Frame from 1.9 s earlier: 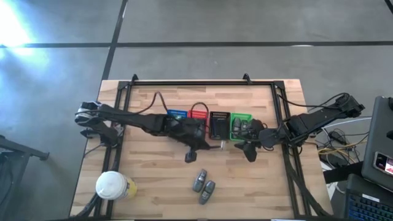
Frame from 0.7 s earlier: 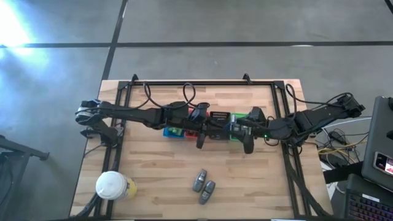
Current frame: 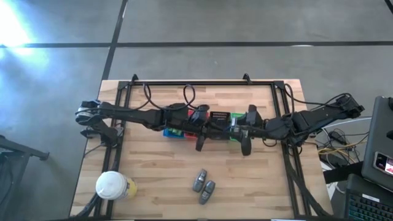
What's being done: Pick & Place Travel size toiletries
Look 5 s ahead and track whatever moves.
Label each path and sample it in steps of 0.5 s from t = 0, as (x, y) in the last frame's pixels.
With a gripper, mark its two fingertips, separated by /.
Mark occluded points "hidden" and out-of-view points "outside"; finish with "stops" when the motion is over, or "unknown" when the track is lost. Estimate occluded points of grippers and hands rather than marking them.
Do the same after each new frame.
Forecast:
blue disposable razor: (233, 124) (233, 123) (233, 123) (227, 123) (221, 125) (219, 126) stops
robot's left gripper: (223, 129)/(223, 130) (223, 130)/(223, 130) (223, 129)/(223, 130) (220, 126)/(221, 132) (204, 135)/(205, 144) (188, 130)/(190, 139) (186, 135)/(187, 144) (190, 152)/(192, 160) (193, 170)/(198, 178) (198, 176)/(205, 184) (193, 174)/(201, 184)
robot's right gripper: (225, 132)/(228, 122) (223, 131)/(225, 125) (224, 129)/(224, 128) (226, 126)/(226, 125) (223, 118)/(224, 117) (220, 126)/(220, 125) (217, 127)/(222, 126) (225, 137)/(231, 132) (233, 153)/(241, 145) (242, 161)/(251, 151) (243, 162)/(252, 153)

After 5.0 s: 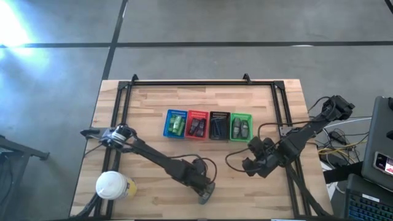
gray roll-on deodorant: hidden hidden (203, 176) (206, 172) (209, 166) (212, 162) (215, 160) (216, 160) (217, 159) (227, 147) (238, 134)
robot's left gripper: (193, 174)/(201, 184) (193, 175)/(197, 182) (195, 177)/(198, 184) (200, 168)/(203, 177) (205, 161)/(206, 170) (211, 157)/(212, 166) (214, 154)/(215, 163) (215, 152)/(216, 161) (216, 151)/(217, 162) (209, 150)/(211, 162) (196, 143)/(198, 154)
robot's right gripper: (243, 162)/(252, 153) (242, 164)/(250, 155) (241, 174)/(248, 167) (227, 171)/(233, 164) (219, 165)/(225, 158) (219, 163)/(224, 157) (217, 162)/(222, 158) (218, 161)/(221, 158) (218, 159)/(220, 158) (221, 156)/(223, 154) (242, 134)/(245, 133)

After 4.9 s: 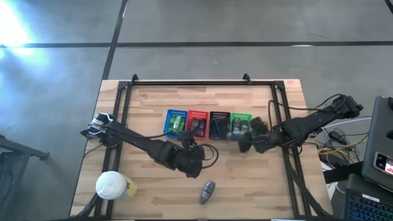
gray roll-on deodorant: (236, 136) (243, 130) (240, 128) stops
robot's left gripper: (199, 143)/(201, 154) (187, 156)/(189, 166) (182, 160)/(184, 170) (182, 160)/(183, 169) (183, 160)/(185, 170) (194, 165)/(196, 175) (202, 179)/(208, 188) (202, 181)/(210, 191) (200, 179)/(209, 189) (195, 183)/(204, 192) (191, 189)/(200, 198)
robot's right gripper: (236, 139)/(239, 138) (247, 133)/(251, 131) (244, 127)/(247, 126) (240, 129)/(245, 128) (239, 120)/(246, 118) (248, 130)/(257, 126) (251, 146)/(262, 140) (251, 149)/(262, 143) stops

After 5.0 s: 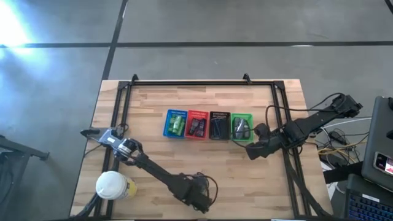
gray roll-on deodorant: hidden hidden (204, 181) (208, 180) (213, 177) (216, 175) (217, 173) (219, 171) (221, 171) (223, 171) (233, 159)
robot's left gripper: (191, 189)/(200, 198) (192, 185)/(197, 192) (197, 178)/(201, 185) (201, 176)/(204, 183) (208, 172)/(210, 180) (213, 166)/(215, 174) (211, 167)/(213, 175) (212, 167)/(213, 175) (217, 167)/(219, 175) stops
robot's right gripper: (248, 150)/(259, 144) (242, 157)/(250, 151) (235, 170)/(243, 164) (234, 171)/(241, 165) (224, 174)/(229, 170) (222, 172)/(228, 168) (225, 171)/(231, 166) (224, 174)/(229, 169) stops

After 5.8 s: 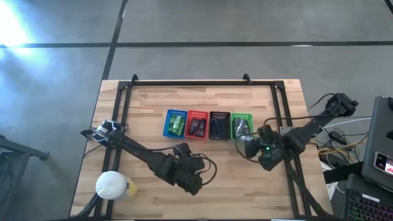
gray roll-on deodorant: (249, 140) (246, 133) (244, 129) (243, 128) (245, 127) stops
robot's left gripper: (196, 156)/(201, 169) (189, 154)/(192, 165) (179, 140)/(182, 150) (171, 130)/(175, 138) (169, 128)/(171, 137) (158, 115)/(160, 121) (156, 122)/(154, 129) (154, 123)/(152, 130) (156, 126)/(155, 132) stops
robot's right gripper: (244, 143)/(250, 141) (249, 130)/(256, 128) (246, 126)/(253, 124) (242, 128)/(253, 125) (235, 134)/(244, 126) (246, 126)/(251, 118) (258, 125)/(258, 118) (254, 133)/(252, 128) (254, 128)/(252, 120) (254, 129)/(251, 121) (259, 144)/(254, 129)

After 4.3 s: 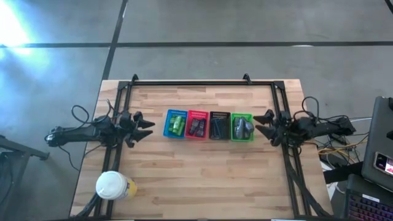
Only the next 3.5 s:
robot's right gripper: (254, 126)/(252, 118) (256, 138)/(251, 125) (257, 145)/(251, 130) (254, 146)/(249, 133) stops

